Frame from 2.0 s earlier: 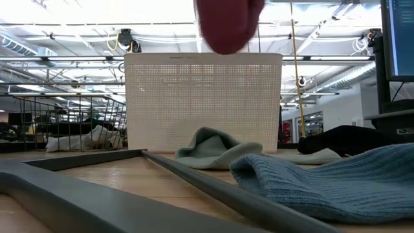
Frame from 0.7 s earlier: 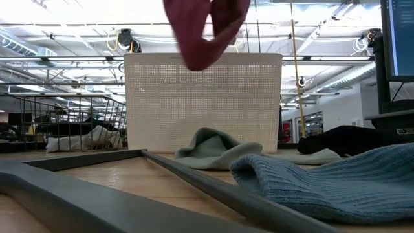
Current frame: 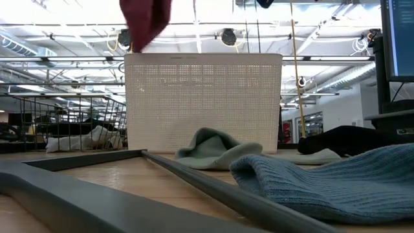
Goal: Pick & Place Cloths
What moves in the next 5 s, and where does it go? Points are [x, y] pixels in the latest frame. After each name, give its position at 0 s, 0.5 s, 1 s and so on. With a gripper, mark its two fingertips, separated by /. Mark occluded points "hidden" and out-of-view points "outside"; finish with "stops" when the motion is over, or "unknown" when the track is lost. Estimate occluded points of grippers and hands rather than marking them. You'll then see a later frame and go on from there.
maroon sock: [146, 13] [104, 25] [87, 58] [84, 95] [83, 109] [85, 115] [87, 120] stops
robot's left gripper: outside [121, 4]/[121, 4] [101, 49]/[101, 49] [97, 84]/[97, 84] [94, 104]/[96, 104] [91, 100]/[106, 101] [108, 59]/[123, 54] [133, 20]/[141, 10] outside outside outside
robot's right gripper: outside outside outside outside outside outside outside outside [332, 34]/[329, 46] [344, 69]/[341, 84] [349, 110]/[349, 117]

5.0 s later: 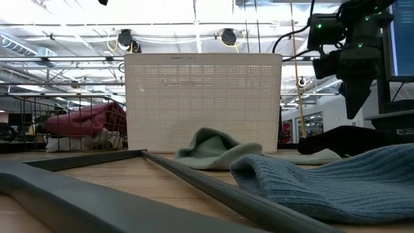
black sock: [351, 141] [351, 141] [351, 141] [362, 127] [353, 88] [321, 30] [290, 13] [258, 10] [248, 6] [250, 4] [255, 2]
robot's right gripper: [349, 110]/[349, 117] [346, 126]/[347, 128] [357, 142]/[360, 140] [385, 149]/[385, 149] [359, 73]/[359, 73] outside outside outside outside outside outside

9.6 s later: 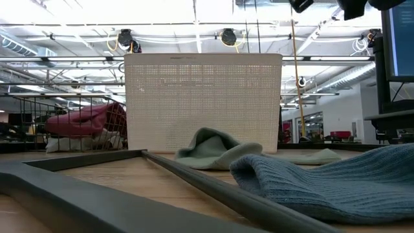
blue ribbed sock: [340, 185] [340, 185] [340, 185] [340, 185] [340, 185] [340, 185] [340, 185] [341, 186] [352, 150] [286, 83] [220, 27]
robot's right gripper: outside outside outside outside outside outside outside/[412, 165] outside outside outside outside

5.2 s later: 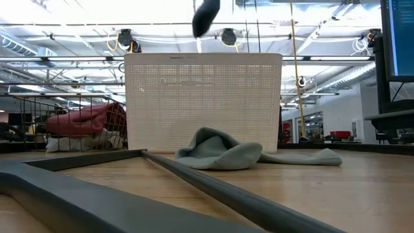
blue ribbed sock: [207, 13] [237, 8] [242, 10] [190, 8] hidden hidden hidden hidden hidden hidden hidden

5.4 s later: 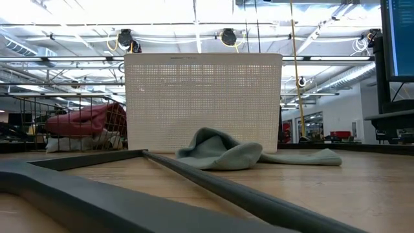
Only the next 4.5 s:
pale green sock: [245, 153] [245, 153] [245, 153] [245, 153] [245, 153] [245, 153] [246, 153] [250, 154] [256, 83] [252, 10]
robot's right gripper: outside outside/[277, 11] [299, 15]/[276, 34] [260, 68]/[248, 79] [234, 108]/[234, 111] [229, 128]/[235, 127] [234, 164]/[240, 158] [244, 164]/[245, 163] [237, 64]/[237, 64] outside

